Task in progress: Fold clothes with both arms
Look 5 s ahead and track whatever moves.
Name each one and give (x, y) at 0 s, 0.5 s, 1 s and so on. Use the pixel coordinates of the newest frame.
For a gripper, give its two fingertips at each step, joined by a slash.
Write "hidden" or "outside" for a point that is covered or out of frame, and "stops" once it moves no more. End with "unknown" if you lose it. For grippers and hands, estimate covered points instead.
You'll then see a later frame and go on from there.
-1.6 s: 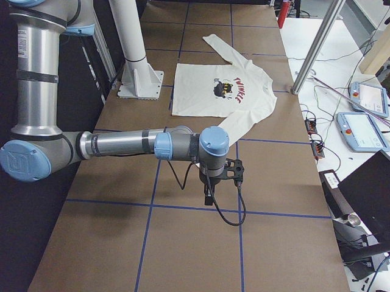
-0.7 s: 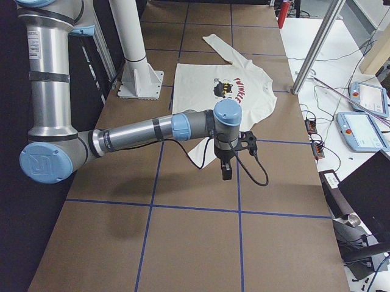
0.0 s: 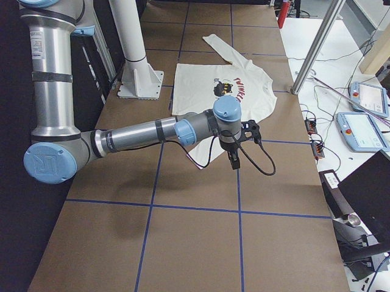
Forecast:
robot's right gripper: (228, 147)/(234, 166) (215, 145)/(217, 161) (202, 152)/(202, 166) (199, 160)/(199, 171) (200, 160)/(200, 169) (201, 160)/(200, 169) (201, 161)/(201, 169) (201, 162)/(201, 170) (201, 162)/(201, 169) (203, 159)/(203, 159) (218, 131)/(218, 132)

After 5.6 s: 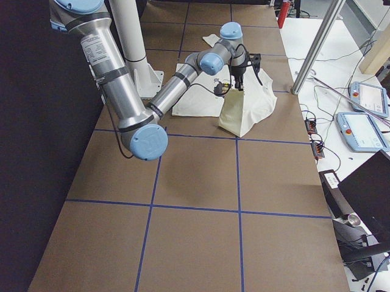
robot's left gripper: outside outside outside outside outside outside (231, 6)/(223, 10) (219, 22)/(211, 26) (212, 30)/(204, 34) (210, 34)/(201, 38) (210, 36)/(203, 39)
robot's right gripper: (244, 84)/(244, 84) (255, 54)/(255, 54) (247, 50)/(247, 50) (244, 51)/(244, 51) (246, 44)/(244, 52) (253, 49)/(251, 59) (258, 76)/(260, 88) (251, 99)/(256, 113) (244, 108)/(249, 123) stops

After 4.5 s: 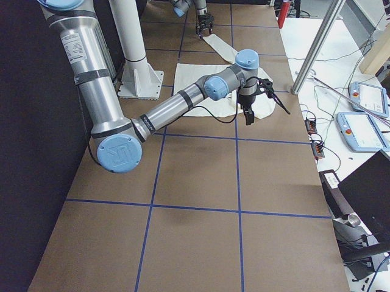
robot's left gripper: (210, 34)/(201, 38) (210, 36)/(203, 39) (211, 37)/(211, 37) (229, 29)/(229, 30) (251, 28)/(251, 28) (255, 47)/(255, 48) (243, 73)/(243, 73) (239, 80)/(238, 84) (241, 76)/(237, 82) (250, 50)/(245, 57) (258, 25)/(251, 32)
robot's right gripper: (243, 109)/(248, 124) (243, 109)/(248, 124) (243, 109)/(248, 124) (243, 109)/(249, 124) (243, 109)/(249, 124) (244, 109)/(249, 124) (244, 110)/(249, 125) (245, 110)/(250, 124) (245, 104)/(251, 118) (243, 84)/(251, 97) (240, 75)/(247, 84)

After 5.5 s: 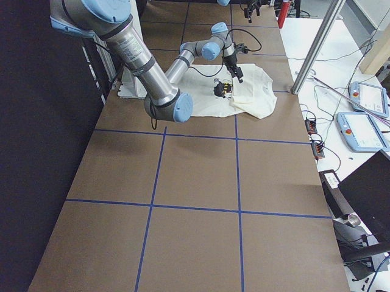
robot's left gripper: (258, 16)/(251, 23) (258, 16)/(250, 23) (258, 16)/(250, 23) (258, 16)/(250, 23) (258, 16)/(250, 23) (257, 16)/(250, 23) (256, 17)/(249, 23) (247, 19)/(242, 25) (225, 30)/(222, 34) (201, 48)/(199, 51) (185, 57)/(185, 60)
robot's right gripper: (235, 77)/(242, 82) (235, 85)/(241, 87) (235, 93)/(242, 94) (234, 97)/(240, 98) (239, 98)/(243, 98) (246, 103)/(246, 103) (247, 104)/(253, 105) (241, 90)/(248, 98) (221, 89)/(223, 101) (196, 96)/(195, 110) (183, 100)/(179, 112)

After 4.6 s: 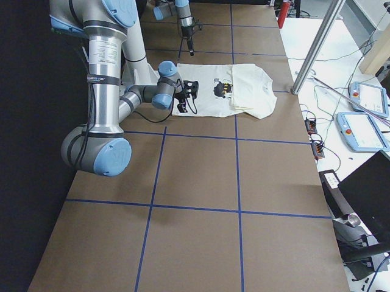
robot's left gripper: (194, 51)/(194, 55) (183, 58)/(183, 61) (178, 61)/(179, 64) (178, 62)/(178, 65) (178, 62)/(178, 65) stops
robot's right gripper: (190, 97)/(188, 111) (182, 100)/(178, 112) stops

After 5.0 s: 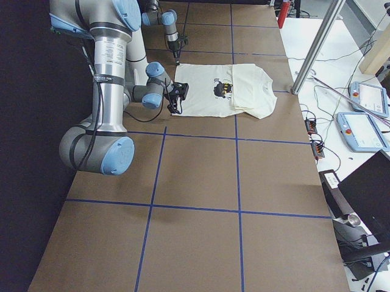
white long-sleeve printed shirt: (222, 91) (222, 91) (222, 91) (222, 91) (222, 91) (222, 90) (221, 89) (217, 87) (208, 84) (214, 87) (219, 89)
robot's left gripper: (179, 65)/(179, 65) (181, 65)/(181, 65) (183, 65)/(183, 65) (184, 65)/(184, 65) (184, 65)/(184, 65) (184, 65)/(184, 65) (183, 64)/(184, 64) (176, 45)/(176, 45) (176, 27)/(176, 27) (204, 34)/(204, 34) (229, 42)/(229, 43)
robot's right gripper: (183, 99)/(179, 112) (181, 101)/(176, 112) (182, 103)/(177, 112) (181, 107)/(177, 115) (178, 109)/(175, 116) (176, 112)/(175, 114) (174, 109)/(174, 109) (166, 86)/(166, 86) (169, 71)/(168, 71) (190, 72)/(190, 73) (219, 84)/(219, 84)

